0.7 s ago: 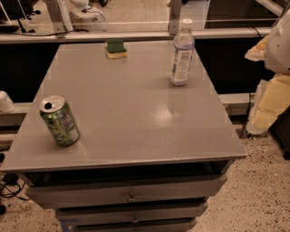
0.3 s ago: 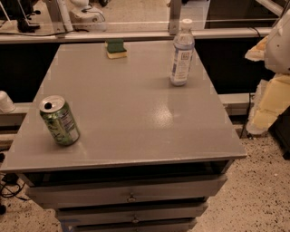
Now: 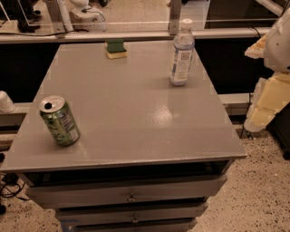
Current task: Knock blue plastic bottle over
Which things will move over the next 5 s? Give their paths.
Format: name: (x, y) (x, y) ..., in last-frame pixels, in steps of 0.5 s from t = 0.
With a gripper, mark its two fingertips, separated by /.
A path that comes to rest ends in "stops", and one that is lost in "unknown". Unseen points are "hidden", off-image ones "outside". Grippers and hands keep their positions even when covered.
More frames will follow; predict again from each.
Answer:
clear plastic bottle with blue and white label: (183, 55) (183, 55) (183, 55) (183, 55) (183, 55) (183, 55) (183, 55) (181, 55) (170, 59) (143, 62) (128, 59)
robot gripper: (251, 128)/(246, 54) (243, 110)/(248, 44) (230, 88)/(247, 34) (215, 73)/(236, 31) (201, 65)/(223, 31) (188, 60)/(209, 32) (178, 61)/(193, 34) (170, 64)/(185, 37) (166, 66)/(178, 40) (163, 69)/(172, 43) (166, 71)/(175, 46)

